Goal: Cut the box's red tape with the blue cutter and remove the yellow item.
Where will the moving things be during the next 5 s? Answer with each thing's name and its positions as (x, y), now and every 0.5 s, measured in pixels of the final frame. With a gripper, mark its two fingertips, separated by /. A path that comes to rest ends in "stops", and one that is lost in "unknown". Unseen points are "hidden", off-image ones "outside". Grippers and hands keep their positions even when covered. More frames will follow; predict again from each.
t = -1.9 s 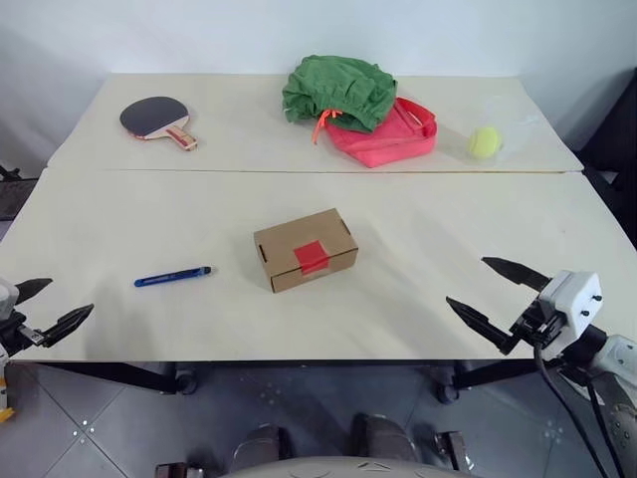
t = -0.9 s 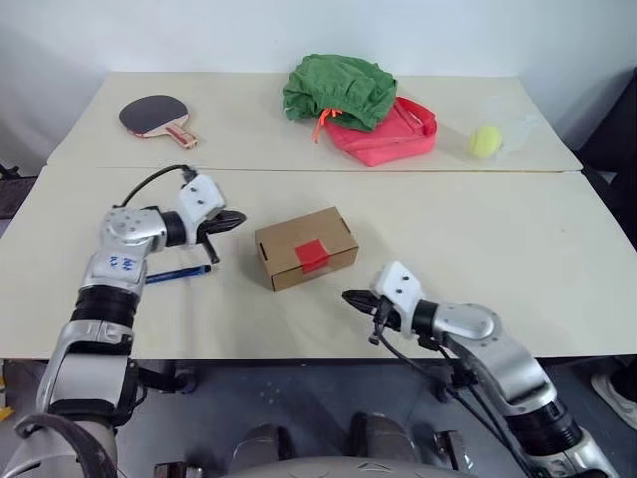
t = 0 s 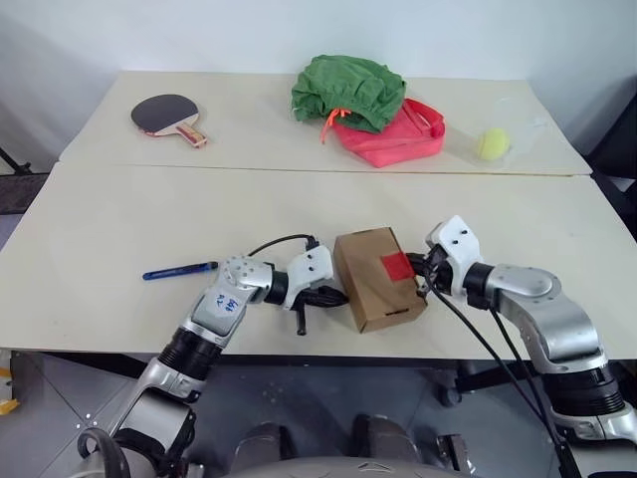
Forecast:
blue cutter: (179, 271) hidden (179, 271) (182, 270) (173, 275) (173, 275) (185, 274) (191, 282) (197, 291) (199, 296) (202, 301)
left gripper: (348, 298)/(347, 301) (310, 267)/(309, 271) (111, 262)/(134, 287) (67, 264)/(93, 296) (152, 264)/(164, 300) (164, 267)/(170, 285) (178, 275)/(179, 281) (185, 277)/(187, 298) (192, 278)/(195, 314) (188, 286)/(193, 313) (191, 301)/(191, 313)
right gripper: (405, 256)/(405, 260) (427, 245)/(425, 252) (413, 257)/(400, 301) (396, 266)/(386, 329) (394, 270)/(385, 336) (402, 271)/(389, 335) (403, 271)/(387, 336) (400, 273)/(385, 337) stops

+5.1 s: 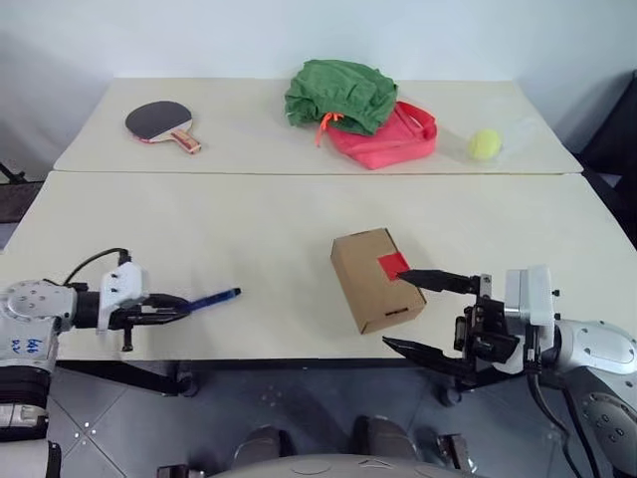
cardboard box with red tape: (381, 279) (386, 280) (391, 281) (392, 276) (391, 269) (390, 268) (387, 268) stops
blue cutter: (203, 302) (272, 323) (346, 343) (372, 337) (383, 325) (380, 325) stops
left gripper: (191, 304)/(190, 313) (257, 320)/(254, 328) (325, 336)/(322, 344) (349, 332)/(347, 340) (360, 322)/(358, 330) stops
right gripper: (396, 275)/(382, 338) (389, 305)/(381, 346) (380, 341)/(379, 352) (384, 334)/(386, 339) (398, 321)/(399, 325) (403, 321)/(404, 325) (402, 320)/(402, 323) (400, 320)/(400, 324) (396, 322)/(397, 326) (388, 323)/(389, 327) (370, 326)/(371, 330)

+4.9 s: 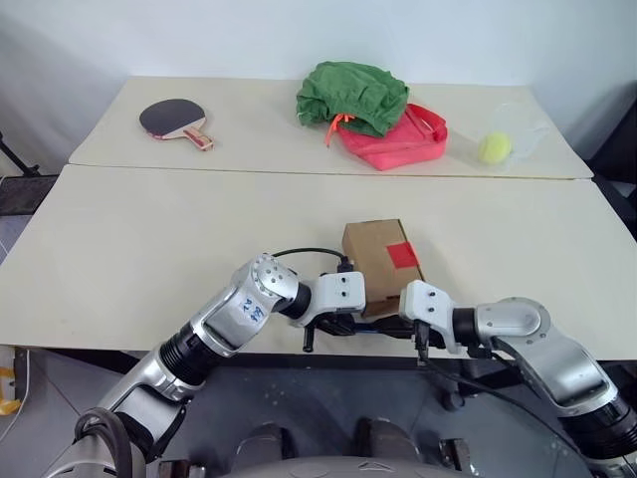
blue cutter: (377, 328) (378, 331) (385, 325) (392, 320) (400, 319) (419, 329) (438, 339) (499, 313) (483, 249) (467, 231) (456, 237)
left gripper: (356, 324)/(355, 333) (358, 326)/(357, 335) (367, 319)/(365, 329) (376, 313)/(373, 323) (374, 306)/(371, 319) (339, 292)/(338, 316) (304, 278)/(305, 313) (288, 276)/(289, 293) (368, 257)/(367, 263) (391, 253)/(389, 257) (394, 254)/(392, 258)
right gripper: (371, 323)/(372, 327) (366, 338)/(366, 343) (379, 330)/(377, 335) (391, 322)/(388, 326) (404, 319)/(401, 324) (435, 328)/(432, 334) (466, 338)/(463, 344) (530, 316)/(529, 322) (505, 251)/(504, 258) (482, 235)/(481, 241) (468, 240)/(466, 246)

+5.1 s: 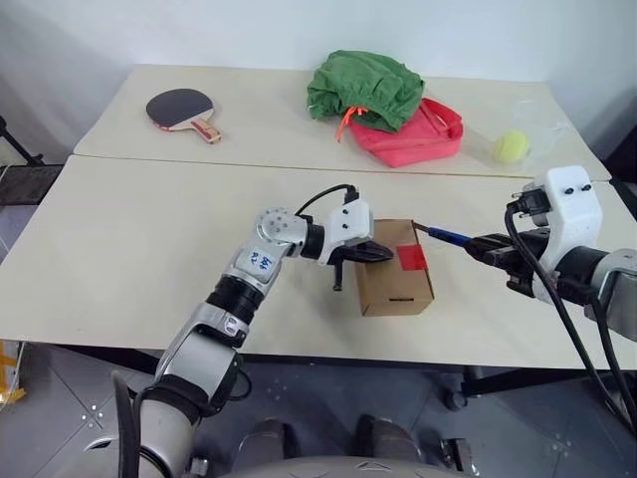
blue cutter: (454, 239) (455, 242) (456, 245) (444, 254) (435, 255) (443, 269) (447, 268) (451, 257) (450, 251) (448, 254) (446, 263)
right gripper: (466, 242)/(464, 247) (468, 247)/(466, 253) (469, 251)/(467, 257) (459, 259)/(457, 264) (446, 265)/(445, 271) (457, 285)/(452, 290) (463, 282)/(459, 287) (469, 269)/(465, 274) (467, 261)/(463, 266) (463, 264)/(459, 269) (461, 275)/(457, 280)

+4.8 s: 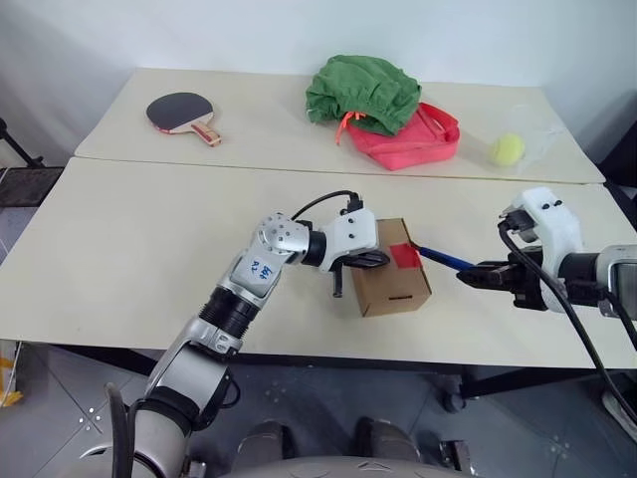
cardboard box with red tape: (388, 267) (389, 269) (391, 272) (395, 278) (393, 281) (393, 279) (394, 280) (385, 274) (363, 270) (351, 271) (354, 272)
blue cutter: (445, 259) (447, 269) (451, 282) (483, 289) (515, 268) (507, 267) (491, 276) hidden hidden (478, 273) (483, 275)
left gripper: (390, 259)/(388, 263) (392, 260)/(390, 264) (394, 262)/(392, 266) (399, 266)/(397, 270) (386, 261)/(384, 265) (346, 253)/(344, 257) (337, 266)/(336, 269) (346, 286)/(345, 290) (333, 294)/(332, 298) (313, 283)/(312, 286) (328, 261)/(327, 264)
right gripper: (460, 271)/(456, 276) (463, 282)/(459, 287) (471, 296)/(466, 302) (509, 303)/(504, 308) (540, 279)/(535, 285) (530, 268)/(529, 273) (497, 275)/(499, 279) (436, 263)/(437, 268) (393, 254)/(394, 260) (399, 261)/(396, 268) (416, 263)/(400, 272)

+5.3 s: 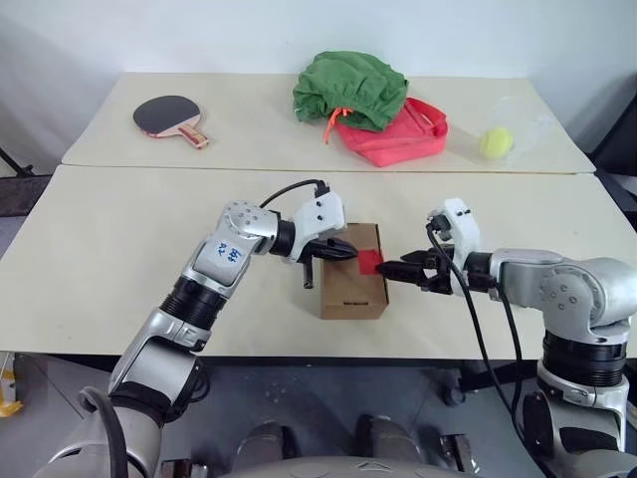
cardboard box with red tape: (354, 272) (356, 272) (361, 272) (363, 272) (362, 272) (356, 271) (355, 271) (406, 277) (489, 285) (466, 275) (446, 261)
blue cutter: (483, 275) (483, 275) hidden hidden (479, 274) (470, 271) (467, 270) (491, 278) hidden hidden (488, 274)
left gripper: (358, 252)/(357, 256) (355, 256)/(354, 259) (354, 256)/(353, 259) (354, 256)/(353, 259) (351, 257)/(350, 260) (344, 258)/(343, 261) (343, 258)/(342, 262) (386, 269)/(385, 273) (440, 285)/(438, 289) (399, 278)/(397, 282) (428, 240)/(427, 245)
right gripper: (400, 257)/(375, 267) (406, 253)/(383, 265) (416, 264)/(390, 279) (417, 258)/(398, 273) (404, 271)/(400, 275) (386, 274)/(382, 278) (379, 275)/(375, 280) (430, 280)/(427, 285) (515, 276)/(512, 280) (486, 257)/(483, 261) (482, 245)/(478, 250)

